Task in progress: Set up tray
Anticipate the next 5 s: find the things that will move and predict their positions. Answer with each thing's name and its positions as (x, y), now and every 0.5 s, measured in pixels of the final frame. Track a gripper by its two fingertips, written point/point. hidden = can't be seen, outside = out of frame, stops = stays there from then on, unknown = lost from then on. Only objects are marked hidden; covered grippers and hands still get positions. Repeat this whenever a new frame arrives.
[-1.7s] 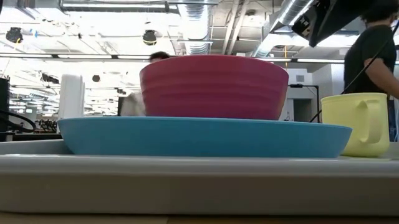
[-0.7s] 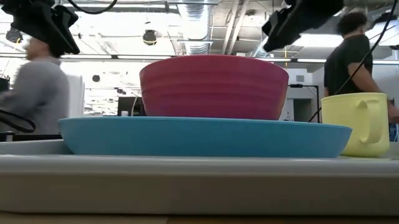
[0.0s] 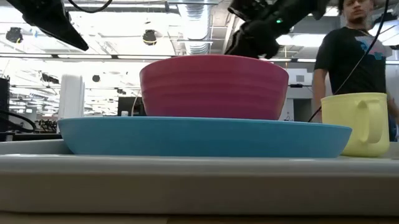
yellow mug: (355, 125) (355, 125) (355, 125) (355, 125) (355, 125) (355, 125) (355, 125) (355, 125) (355, 125) (357, 125) (370, 125)
grey cloth: hidden hidden hidden hidden hidden hidden hidden hidden (265, 119) (285, 113) (321, 115)
robot's left gripper: (88, 50)/(87, 48) (89, 50)/(87, 48) (88, 50)/(87, 48) (88, 51)/(87, 50) (86, 59)/(84, 58) stops
robot's right gripper: (218, 66)/(216, 64) (209, 93)/(211, 92) (198, 126)/(200, 122) (198, 140)/(200, 136) (199, 137)/(200, 133) (200, 137)/(201, 132) (201, 141)/(202, 137) (206, 139)/(206, 139) (227, 105)/(227, 105) (268, 87)/(268, 87) (316, 104)/(316, 104)

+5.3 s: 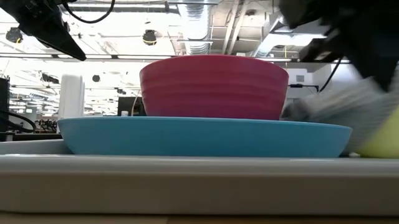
pink bowl: (214, 98) (214, 97) (214, 96) (218, 93) (242, 81) (267, 100) (267, 99) (263, 98) (266, 99) (269, 99) (271, 99)
blue plate: (204, 139) (204, 139) (204, 139) (206, 134) (210, 120) (206, 140) (201, 140) (199, 140) (203, 140) (207, 140) (209, 140)
yellow mug: (383, 124) (391, 122) (394, 121) (395, 121) (397, 118) hidden hidden (397, 118) (394, 120) (392, 121) (388, 121)
grey cloth: (346, 116) (355, 125) (358, 129) (361, 130) (369, 133) (371, 133) (374, 132) (373, 132) (374, 132) stops
robot's right gripper: (380, 94)/(379, 94) outside (362, 82)/(336, 91) (313, 115)/(311, 115) (354, 152)/(353, 152) outside (371, 155)/(371, 155) (358, 119)/(358, 119) (377, 145)/(377, 145) outside outside

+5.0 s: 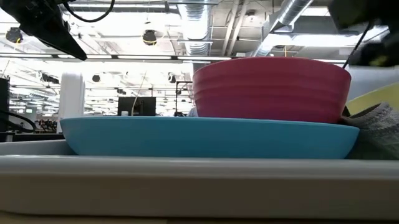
blue plate: (209, 140) (209, 140) (209, 140) (209, 140) (209, 140) (209, 140) (218, 139) stops
yellow mug: (388, 121) (391, 123) (391, 123) (391, 123) (389, 123) (360, 121) (355, 124) (355, 124) (357, 124) stops
light grey tray: (204, 179) (204, 179) (204, 179) (204, 179) (204, 179) (204, 179) (217, 177) stops
robot's right gripper: outside outside outside outside outside (386, 111)/(385, 111) (386, 113)/(385, 113) (379, 111)/(371, 110) (379, 101)/(365, 99) (374, 70)/(354, 77) outside

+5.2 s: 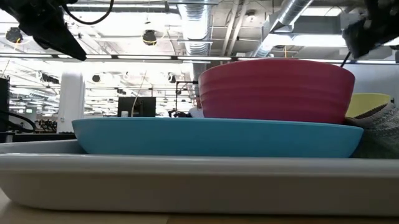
pink bowl: (276, 100) (276, 100) (276, 100) (276, 100) (277, 100) (277, 100) (266, 99) (239, 96) (225, 94) (219, 93) (219, 93)
yellow mug: (360, 124) (360, 124) (360, 124) (367, 125) (376, 125) stops
grey cloth: (380, 133) (380, 133) (380, 133) (383, 137) (385, 148) (383, 154) stops
robot's left gripper: (86, 59)/(86, 57) (73, 66)/(71, 62) (71, 66)/(68, 62) (72, 66)/(69, 62) (74, 65)/(72, 62) (75, 65)/(73, 61) (75, 65)/(73, 61) (74, 65)/(71, 62) (84, 61)/(82, 59) (80, 62)/(78, 58) (105, 92)/(101, 88)
robot's right gripper: outside outside outside outside outside outside (352, 101)/(359, 101) (298, 100)/(298, 100) (306, 105)/(306, 105) (263, 43)/(263, 43) (263, 44)/(263, 44)

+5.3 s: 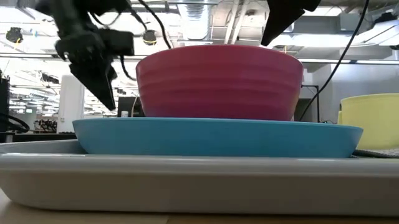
blue plate: (218, 139) (218, 139) (218, 139) (218, 139) (218, 139) (220, 139) (223, 139) (226, 139) stops
spoon with teal handle: hidden hidden hidden hidden hidden hidden hidden (158, 34) (197, 24) (236, 12) (257, 5)
robot's left gripper: (114, 113)/(111, 111) (110, 140)/(106, 138) (102, 144)/(97, 139) (109, 144)/(103, 138) (98, 157)/(93, 151) (96, 154)/(95, 153) (115, 109)/(115, 109) (149, 19)/(149, 19) outside outside outside
robot's right gripper: (265, 44)/(265, 44) (268, 45)/(268, 45) (269, 46)/(269, 46) (269, 46)/(269, 46) (270, 47)/(270, 47) (270, 47)/(270, 47) (277, 50)/(277, 50) (298, 35)/(298, 34) outside outside outside

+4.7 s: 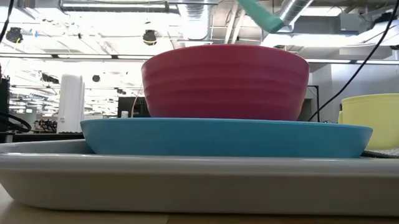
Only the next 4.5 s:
spoon with teal handle: (249, 7) (262, 2) (256, 5) (255, 11) (305, 12) (368, 20) (394, 51) (395, 94) hidden hidden
robot's right gripper: outside outside outside/(225, 7) (227, 0)/(227, 4) (262, 18)/(262, 22) (395, 48)/(395, 52) outside outside outside outside

